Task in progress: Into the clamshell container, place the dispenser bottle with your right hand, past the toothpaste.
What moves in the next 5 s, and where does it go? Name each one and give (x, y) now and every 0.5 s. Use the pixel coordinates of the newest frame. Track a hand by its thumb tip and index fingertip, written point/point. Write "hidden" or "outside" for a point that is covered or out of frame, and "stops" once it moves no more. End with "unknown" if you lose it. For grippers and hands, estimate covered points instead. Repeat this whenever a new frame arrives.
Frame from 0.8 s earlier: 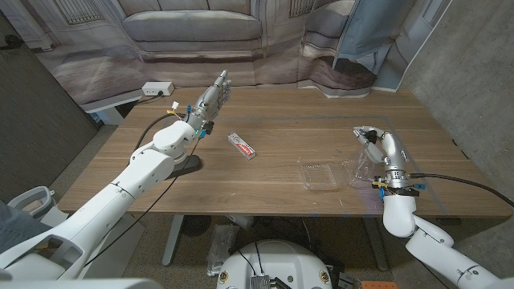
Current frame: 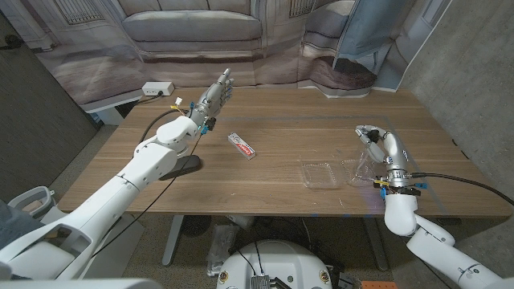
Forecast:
right robot hand: (357, 130)/(357, 127) (357, 130)/(357, 127) (358, 131)/(358, 127) (358, 131)/(359, 127) (357, 132)/(361, 126) (356, 132)/(362, 125) (355, 132)/(364, 123) (356, 132)/(366, 121) (356, 131)/(367, 119) (356, 130)/(369, 117) (357, 127)/(371, 113)

